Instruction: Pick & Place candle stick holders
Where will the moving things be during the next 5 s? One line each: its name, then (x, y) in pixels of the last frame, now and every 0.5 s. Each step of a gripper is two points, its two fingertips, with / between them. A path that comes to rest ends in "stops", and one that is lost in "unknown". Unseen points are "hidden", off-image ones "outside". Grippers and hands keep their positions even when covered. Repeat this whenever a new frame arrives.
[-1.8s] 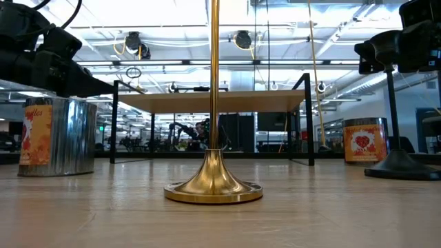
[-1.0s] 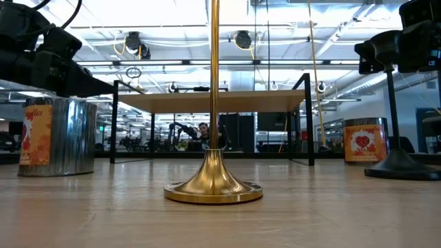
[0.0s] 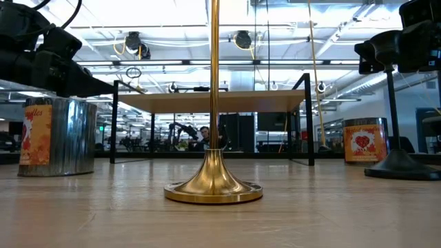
robot's left gripper: (117, 90)/(116, 90) (117, 90)/(116, 90) (117, 90)/(116, 90) (117, 90)/(116, 90) (117, 90)/(116, 90) (117, 90)/(116, 90) (117, 90)/(116, 90) (118, 87)/(116, 87) (120, 79)/(119, 77) (116, 48)/(113, 44) (97, 53)/(92, 49)
robot's right gripper: (366, 51)/(359, 53) (366, 51)/(359, 53) (366, 51)/(359, 53) (366, 51)/(359, 53) (366, 51)/(359, 53) (366, 51)/(359, 53) (366, 44)/(358, 48) (364, 21)/(358, 23) (340, 49)/(338, 51) stops

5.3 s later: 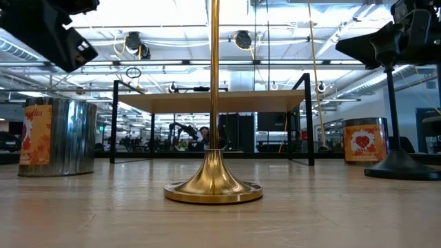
silver candle jar with orange label: (58, 137) (58, 137) (58, 137) (105, 102) (155, 48) (162, 64) (164, 84) stops
robot's left gripper: (71, 69)/(62, 64) (51, 92)/(24, 82) (57, 114)/(31, 110) (75, 99)/(73, 99) (146, 13)/(146, 13) (166, 48)/(166, 47) (168, 77)/(168, 77) (172, 76)/(173, 76) (180, 62)/(181, 62) (169, 15)/(170, 13) (160, 31)/(159, 29)
robot's right gripper: (340, 49)/(338, 51) (340, 52)/(338, 54) (340, 53)/(338, 55) (340, 53)/(338, 55) (340, 51)/(338, 53) (340, 51)/(338, 53) (340, 51)/(338, 53) (340, 51)/(338, 53) (340, 48)/(338, 50) (328, 24)/(326, 28) (306, 20)/(305, 26)

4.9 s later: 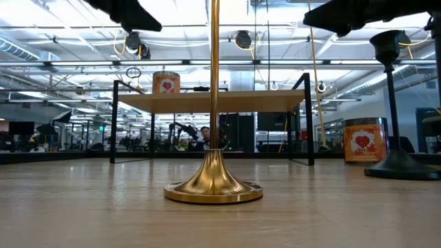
silver candle jar with orange label: (366, 141) (366, 141) (366, 141) (366, 141) (368, 140) (368, 131) (369, 111) (339, 52) (288, 15) (249, 23) (218, 47)
robot's left gripper: (161, 29)/(160, 27) (154, 42)/(152, 41) stops
robot's right gripper: (306, 16)/(305, 20) (326, 40)/(323, 48) (361, 92)/(359, 99) (372, 110)/(369, 111) (373, 125)/(371, 124) (368, 120)/(368, 121) (372, 87)/(372, 87) (340, 24)/(340, 24) outside outside (217, 27)/(216, 27)

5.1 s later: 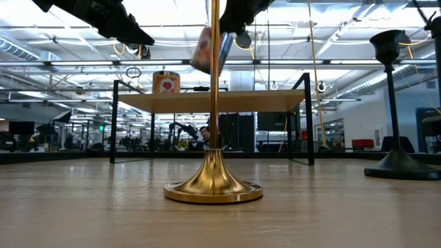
silver candle jar with orange label: (212, 52) (219, 78) stops
robot's right gripper: (216, 36)/(216, 36) (219, 73)/(219, 73) (220, 73)/(219, 73) (209, 64)/(209, 64) (225, 34)/(223, 38) (291, 33)/(283, 45) (439, 32)/(422, 55) outside (428, 14)/(410, 39) outside/(413, 5) outside

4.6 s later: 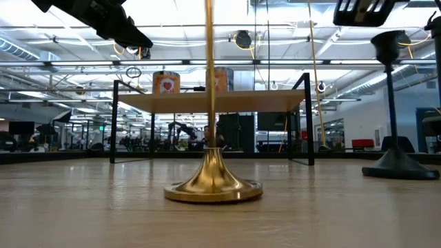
candle jar with grey-white patterned label: hidden hidden hidden hidden (429, 69) (356, 31) (296, 40) (262, 40) (269, 59) (276, 79) (274, 79)
robot's right gripper: outside/(406, 2) outside outside outside (401, 70)/(401, 70) (313, 19)/(313, 19) (284, 44)/(284, 44) (257, 22)/(257, 22) (267, 55)/(267, 55) (277, 71)/(277, 71) (274, 69)/(275, 70)

